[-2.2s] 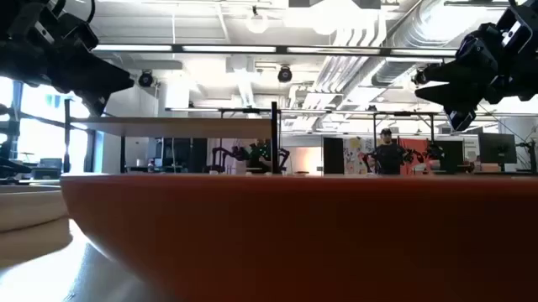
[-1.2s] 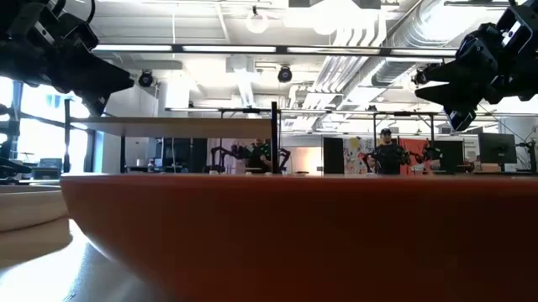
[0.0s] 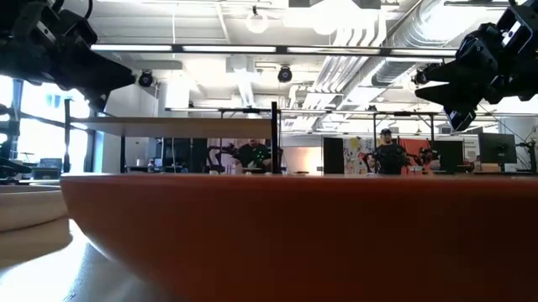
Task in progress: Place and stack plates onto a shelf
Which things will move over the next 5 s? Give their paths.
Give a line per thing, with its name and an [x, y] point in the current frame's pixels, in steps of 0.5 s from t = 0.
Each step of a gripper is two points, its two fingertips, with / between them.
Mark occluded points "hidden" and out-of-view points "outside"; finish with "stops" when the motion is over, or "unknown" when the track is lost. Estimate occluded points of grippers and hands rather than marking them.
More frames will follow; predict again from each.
robot's left gripper: [135, 79]/[132, 74] [137, 80]/[134, 75] [143, 60]/[141, 55] [140, 24]/[138, 17] [137, 18]/[135, 11] [137, 31]/[136, 25] [131, 14]/[130, 7] outside [187, 4]/outside [182, 34]/[185, 31] [184, 35]/[187, 32]
robot's right gripper: [422, 78]/[416, 91] [422, 78]/[416, 91] [422, 78]/[416, 91] [422, 77]/[416, 91] [420, 61]/[413, 76] [413, 40]/[409, 54] outside outside [356, 29]/[355, 32] [336, 96]/[335, 97] [324, 152]/[323, 151]

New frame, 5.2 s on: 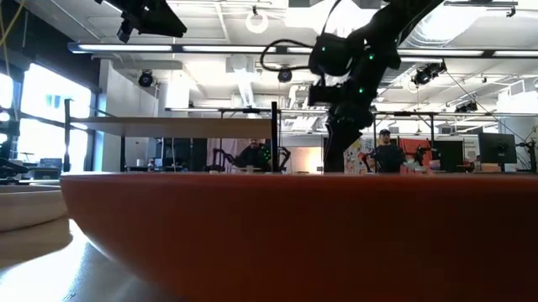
beige plate: hidden hidden hidden hidden hidden [340, 175] [343, 141] [304, 60] [280, 47] [253, 57] [236, 90]
robot's right gripper: [325, 165]/[324, 164] [326, 185]/[325, 183] [327, 186]/[326, 183] [331, 196]/[330, 194] [331, 196]/[331, 195] [329, 173]/[329, 173] [328, 122]/[328, 122] [294, 40]/[294, 40] outside [240, 44]/[240, 44] [226, 76]/[226, 76]

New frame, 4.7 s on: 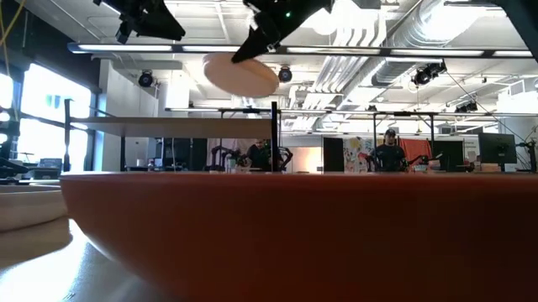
beige plate: [240, 75] [233, 101] [233, 110] [231, 112] stops
robot's left gripper: [182, 39]/[185, 36] [180, 42]/[183, 39] [180, 43]/[183, 40] [180, 43]/[183, 40] [180, 43]/[183, 40] [180, 45]/[182, 42] [127, 88]/[131, 84] [87, 127]/[93, 124] [75, 159]/[81, 157] [70, 175]/[76, 174] [64, 187]/[71, 187]
robot's right gripper: [232, 61]/[232, 61] [225, 89]/[225, 89] [228, 106]/[228, 106] [228, 107]/[228, 107] [228, 108]/[228, 107] [225, 96]/[226, 95] [247, 51]/[247, 51] [262, 58]/[263, 58] stops

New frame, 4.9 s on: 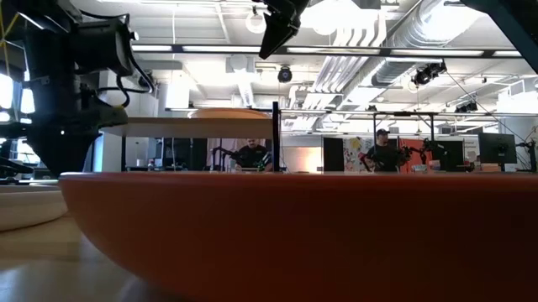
terracotta plate: [86, 192] [86, 192] [100, 187] [131, 147] [163, 108] [183, 83] [196, 66] [200, 60] [202, 61] [205, 62] [214, 64]
robot's left gripper: [68, 184]/[75, 184] [64, 194]/[69, 195] [84, 186]/[84, 186] [110, 144]/[110, 144] [143, 100]/[143, 100] [159, 78]/[160, 78] [176, 53]/[176, 53] [178, 52]/[178, 52] [180, 50]/[180, 50] [182, 50]/[183, 50] [191, 48]/[195, 45]
robot's right gripper: [261, 57]/[262, 58] [261, 57]/[262, 58] [261, 58]/[262, 58] [260, 56]/[261, 57] [253, 49]/[257, 53] [234, 29]/[240, 36] [235, 30]/[242, 37] [239, 37]/[240, 37] [242, 39]/[242, 39] [244, 40]/[244, 40] [248, 44]/[248, 44]

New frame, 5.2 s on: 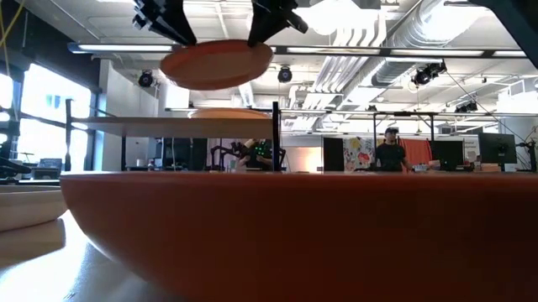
terracotta plate: [217, 65] [228, 75] [238, 80] [237, 96] [234, 108] [233, 109] stops
robot's left gripper: [192, 46]/[196, 44] [201, 22]/[206, 23] [196, 30]/[202, 30] [192, 34]/[198, 35] [191, 38]/[196, 38] [191, 38]/[196, 38] [190, 39]/[195, 39] [189, 39]/[195, 40] [180, 61]/[184, 61] [144, 86]/[144, 83] [88, 115]/[80, 112]
robot's right gripper: [252, 48]/[252, 48] [255, 59]/[255, 59] [264, 70]/[264, 70] [263, 95]/[263, 95] [261, 98]/[261, 98] [261, 102]/[261, 102] [260, 105]/[260, 105] [254, 99]/[260, 104] [262, 68]/[266, 76] [268, 48]/[272, 58] [248, 34]/[254, 44]

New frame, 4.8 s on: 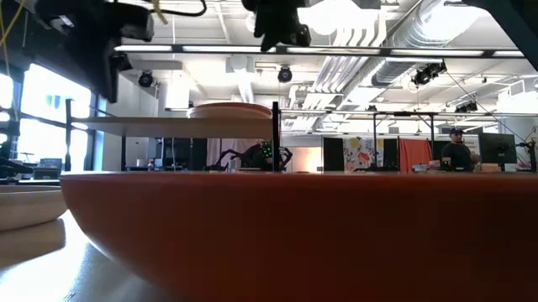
beige plate: [12, 207] [12, 207] [12, 207] [12, 207] [8, 206] [3, 205] [11, 193] [47, 150] [115, 90] [163, 65] [182, 51]
robot's left gripper: [113, 103]/[107, 100] [59, 127]/[46, 122] [36, 155]/[22, 149] outside outside outside [5, 193]/[4, 193] [51, 130]/[51, 130] [117, 77]/[117, 77] [143, 54]/[143, 54] [159, 43]/[159, 43]
robot's right gripper: [257, 40]/[262, 50] [241, 27]/[247, 38] [240, 27]/[246, 38] [240, 27]/[246, 38] [240, 27]/[245, 38] [240, 27]/[245, 38] [240, 27]/[245, 38] [240, 36]/[248, 48] [213, 23]/[224, 37] [215, 29]/[228, 40] [220, 34]/[226, 39]

